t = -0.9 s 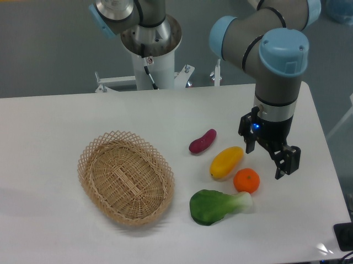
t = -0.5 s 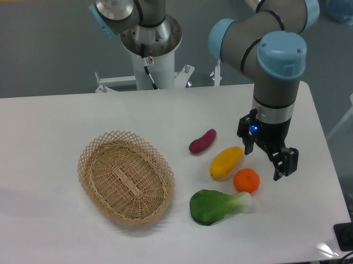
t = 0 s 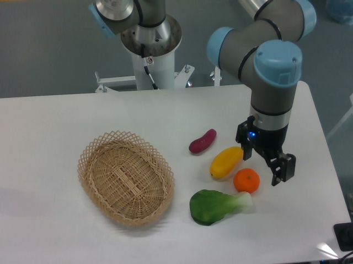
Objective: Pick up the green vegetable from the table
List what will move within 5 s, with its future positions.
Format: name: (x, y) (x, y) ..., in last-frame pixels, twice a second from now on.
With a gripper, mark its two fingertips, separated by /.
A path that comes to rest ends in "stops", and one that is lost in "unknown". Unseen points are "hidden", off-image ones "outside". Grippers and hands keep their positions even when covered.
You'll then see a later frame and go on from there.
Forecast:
green bok choy: (218, 206) (218, 206) (218, 206) (218, 206) (218, 206) (219, 207) (220, 210) (222, 211) (226, 212) (228, 205) (234, 189)
gripper: (275, 182)/(248, 159) (258, 200)/(237, 175) (250, 207)/(231, 182) (247, 212)/(229, 187) (240, 214)/(224, 189) (239, 210)/(227, 192) (239, 208)/(229, 194) (240, 206)/(233, 195) (247, 205)/(239, 195) (248, 198)/(236, 189) (259, 173)/(245, 165)

